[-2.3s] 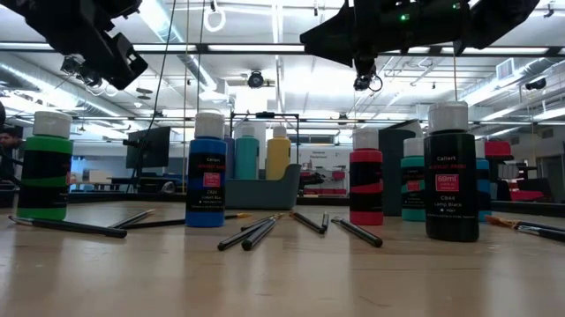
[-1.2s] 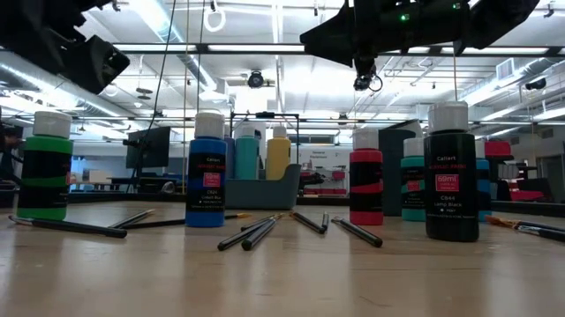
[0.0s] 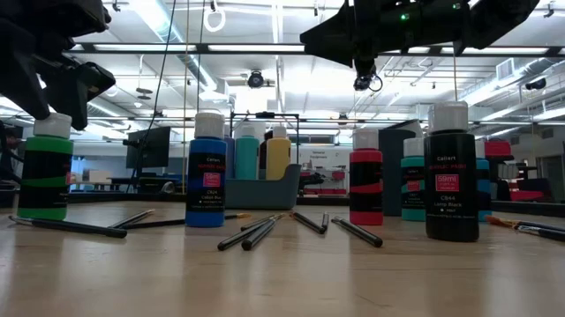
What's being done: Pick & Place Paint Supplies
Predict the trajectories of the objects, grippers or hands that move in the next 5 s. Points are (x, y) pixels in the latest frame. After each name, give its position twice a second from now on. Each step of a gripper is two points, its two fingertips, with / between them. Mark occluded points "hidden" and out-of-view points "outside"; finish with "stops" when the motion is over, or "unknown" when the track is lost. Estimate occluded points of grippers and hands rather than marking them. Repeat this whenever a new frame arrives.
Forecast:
green paint bottle: (46, 167) (48, 167) (86, 148) (176, 111) (229, 126) (230, 163) (230, 176) stops
robot's left gripper: (86, 126)/(51, 117) (85, 126)/(53, 118) (94, 120)/(74, 115) (187, 64)/(187, 60) (222, 106)/(226, 105) (229, 151)/(235, 152) (225, 154)/(232, 155) (228, 135)/(236, 135) (243, 95)/(238, 84) (236, 60)/(224, 42) (223, 89)/(210, 72)

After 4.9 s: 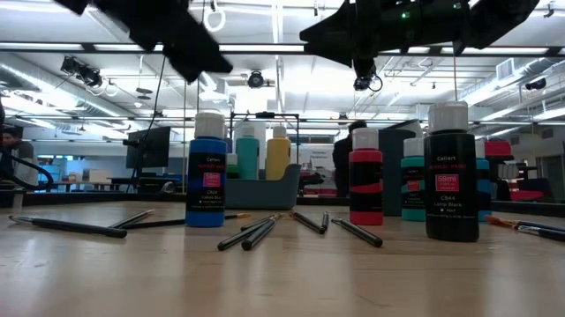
cobalt blue paint bottle: (207, 171) (207, 171) (224, 154) (247, 132) (264, 117) (250, 143) (248, 160) (247, 170) (246, 177) stops
robot's left gripper: (228, 74)/(216, 56) (221, 106)/(206, 90) (229, 133)/(212, 121) (251, 99)/(250, 92) (258, 93)/(265, 91) (248, 114)/(255, 112) (249, 137)/(257, 137) (242, 145)/(251, 145) (242, 146)/(253, 147) (247, 117)/(257, 116) (239, 58)/(244, 52)
robot's right gripper: (300, 37)/(304, 48) (301, 44)/(303, 58) (301, 46)/(304, 60) (301, 46)/(304, 59) (301, 46)/(304, 59) (301, 46)/(303, 59) (301, 43)/(303, 56) (301, 42)/(303, 55) (301, 41)/(303, 54) (302, 39)/(302, 53) (314, 36)/(305, 50)

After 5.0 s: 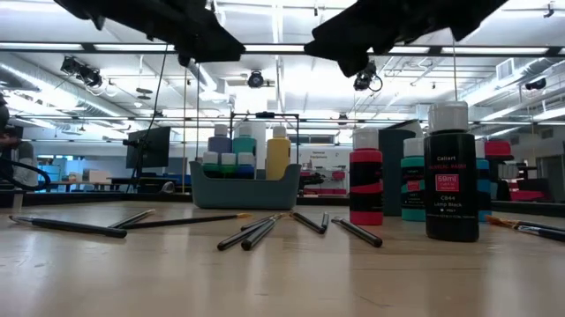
red paint bottle: (365, 177) (365, 177) (362, 170) (357, 161) (292, 90) (268, 113) (268, 168) (264, 180) stops
robot's left gripper: (237, 57)/(242, 51) (227, 55)/(231, 49) (226, 55)/(230, 50) (227, 55)/(230, 50) (214, 28)/(217, 23) (208, 20)/(212, 14) (208, 26)/(211, 21) stops
robot's right gripper: (314, 36)/(306, 50) (328, 84)/(320, 97) (356, 140)/(347, 148) (357, 134)/(350, 141) (280, 27)/(282, 33) (260, 101)/(263, 102) (259, 161)/(262, 161) (255, 166)/(258, 165) (253, 166)/(257, 165) (259, 157)/(264, 151) (289, 102)/(290, 100)

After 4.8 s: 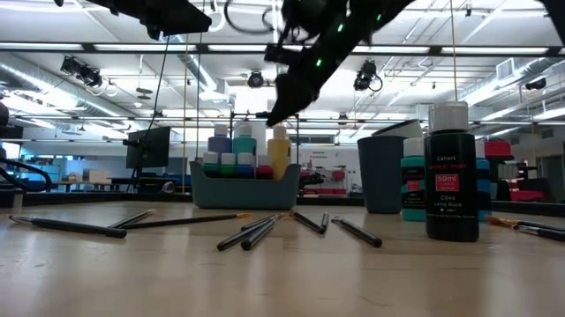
teal paint bottle: (415, 180) (415, 180) (433, 189) (451, 199) (470, 209) (477, 209) stops
light blue paint bottle: (477, 181) (477, 181) (477, 181) (477, 181) (477, 181) (477, 181) (477, 181) (477, 181) (478, 181) (350, 117) (280, 109)
black paintbrush: (535, 227) (535, 227) (536, 228) (537, 228) (538, 229) (539, 236) stops
robot's right gripper: (269, 123)/(273, 120) (349, 93)/(344, 98) (416, 137)/(408, 140) (408, 135)/(400, 141) (420, 131)/(415, 140) (467, 135)/(454, 138) (473, 147)/(458, 146) (486, 164)/(469, 161) (483, 158)/(474, 158) (332, 58)/(330, 65) (291, 108)/(288, 107)

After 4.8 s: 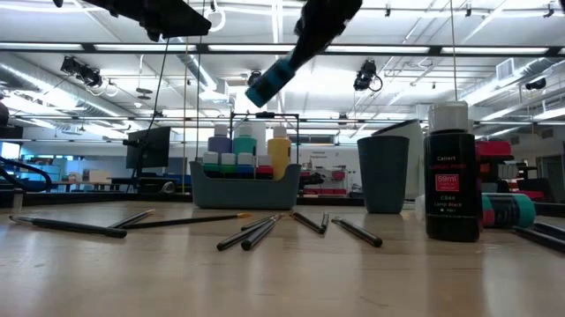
light blue paint bottle: (274, 78) (290, 155) (291, 171) (290, 176) (289, 178) (289, 181) stops
robot's right gripper: (291, 70)/(289, 73) (304, 144)/(300, 142) (307, 162)/(299, 158) (304, 166)/(294, 159) (297, 164)/(289, 157) (298, 160)/(292, 152) (300, 158)/(295, 149) (298, 112)/(298, 111) (334, 73)/(331, 82) (396, 97)/(383, 108) (419, 120)/(401, 132)

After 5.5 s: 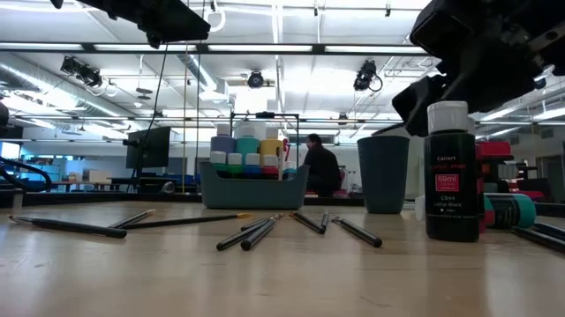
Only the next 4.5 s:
crimson paint bottle: (463, 176) (463, 176) (431, 159) (378, 110) (310, 81) (287, 139) (294, 175) (293, 181) stops
robot's right gripper: (433, 118)/(410, 130) (431, 132)/(409, 141) (419, 136)/(406, 142) (352, 70)/(351, 76) (290, 48)/(296, 54) (273, 131)/(280, 133) (279, 165)/(286, 166) (282, 167)/(289, 167) (276, 157)/(284, 156) (275, 129)/(284, 128)

